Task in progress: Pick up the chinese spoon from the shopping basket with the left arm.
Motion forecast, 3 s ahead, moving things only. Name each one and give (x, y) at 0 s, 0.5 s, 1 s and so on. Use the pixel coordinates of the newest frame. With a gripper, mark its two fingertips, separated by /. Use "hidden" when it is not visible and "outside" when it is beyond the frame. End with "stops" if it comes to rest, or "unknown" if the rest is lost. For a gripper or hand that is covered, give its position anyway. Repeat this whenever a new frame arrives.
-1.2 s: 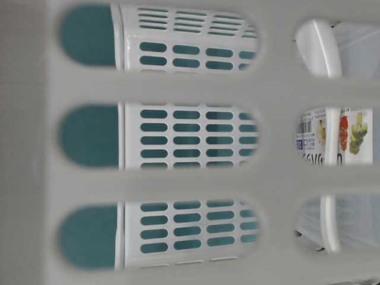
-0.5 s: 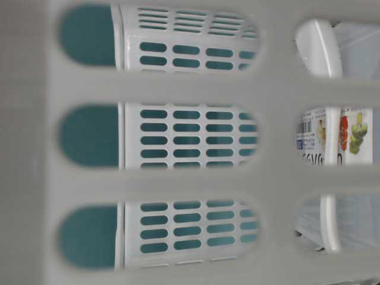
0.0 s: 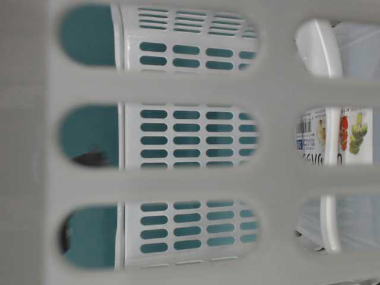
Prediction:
white chinese spoon: (324, 123) (324, 123) (324, 123) (327, 123) (173, 126) (63, 132) (61, 132)
black robot gripper: (108, 160)/(100, 151) (229, 114)/(208, 113) (357, 127)/(336, 121) (355, 123)/(345, 121) (192, 114)/(183, 115) (85, 150)/(80, 141) (84, 150)/(79, 141)

